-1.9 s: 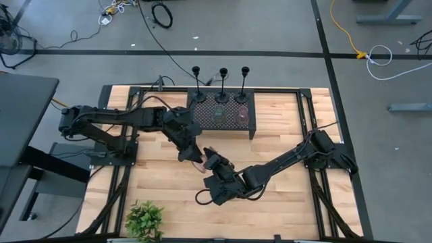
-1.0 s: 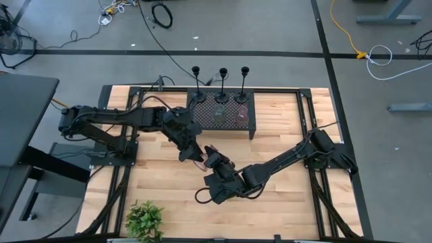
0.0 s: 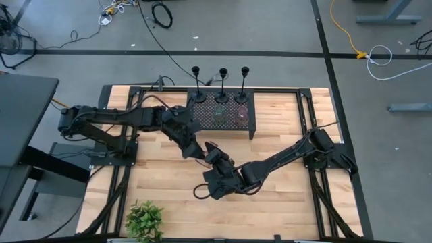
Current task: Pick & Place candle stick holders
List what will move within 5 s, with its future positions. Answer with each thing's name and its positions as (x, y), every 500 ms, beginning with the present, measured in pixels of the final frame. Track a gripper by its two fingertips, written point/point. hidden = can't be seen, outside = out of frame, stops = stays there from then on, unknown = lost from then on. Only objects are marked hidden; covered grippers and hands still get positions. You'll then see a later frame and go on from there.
pink glass candle holder: (205, 156) (206, 155) (206, 155) (205, 157) (203, 159) (197, 155) (187, 142) (189, 130) (189, 120) (184, 125) (187, 122)
robot's left gripper: (203, 156)/(204, 161) (202, 157)/(204, 164) (204, 153)/(207, 161) (208, 160)/(209, 166) (208, 161)/(208, 167) (202, 155)/(202, 161) (193, 137)/(194, 141) (193, 124)/(194, 128) (193, 111)/(195, 116) (186, 118)/(187, 123) (190, 117)/(190, 122)
robot's right gripper: (210, 143)/(207, 141) (209, 143)/(207, 140) (209, 143)/(207, 141) (210, 145)/(207, 143) (212, 142)/(208, 139) (216, 138)/(214, 135) (222, 135)/(222, 131) (238, 139)/(241, 132) (243, 150)/(248, 142) (252, 162)/(257, 154) (248, 166)/(254, 159)

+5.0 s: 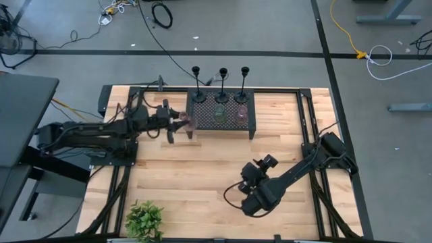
pink glass candle holder: (187, 122) (195, 119) (195, 115) stops
robot's left gripper: (190, 117)/(190, 122) (199, 114)/(199, 118) (198, 109)/(199, 113) (201, 109)/(202, 114) (201, 110)/(202, 116) (201, 108)/(202, 114) (201, 108)/(202, 114) (201, 105)/(202, 111) (201, 106)/(202, 113) (200, 101)/(202, 113) (195, 96)/(197, 107)
robot's right gripper: (248, 166)/(254, 159) (246, 171)/(252, 164) (236, 172)/(242, 165) (233, 168)/(239, 161) stops

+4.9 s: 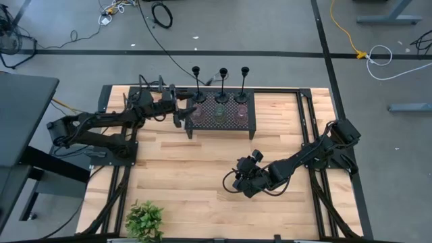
robot's left gripper: (196, 96)/(198, 108) (185, 99)/(187, 111) (174, 116)/(177, 126) (174, 131)/(177, 141) (172, 128)/(175, 138) stops
robot's right gripper: (232, 169)/(237, 161) (232, 169)/(237, 161) (231, 169)/(236, 161) (229, 170)/(233, 162) (238, 151)/(241, 143) (252, 139)/(255, 132) (254, 138)/(257, 131) (252, 143)/(255, 136) (252, 143)/(255, 136) (252, 143)/(255, 136) (259, 135)/(261, 128)

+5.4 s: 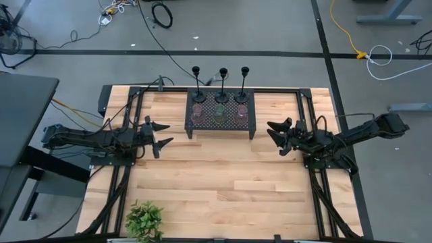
robot's left gripper: (171, 127)/(174, 138) (171, 127)/(174, 138) (171, 127)/(174, 138) (171, 127)/(174, 138) (171, 127)/(174, 138) (171, 127)/(174, 138) (171, 127)/(174, 138) (171, 127)/(174, 138) (170, 143)/(167, 155) stops
robot's right gripper: (266, 130)/(267, 123) (284, 120)/(282, 114) (314, 108)/(308, 103) (324, 103)/(317, 99) (290, 138)/(287, 128) (274, 158)/(271, 149) stops

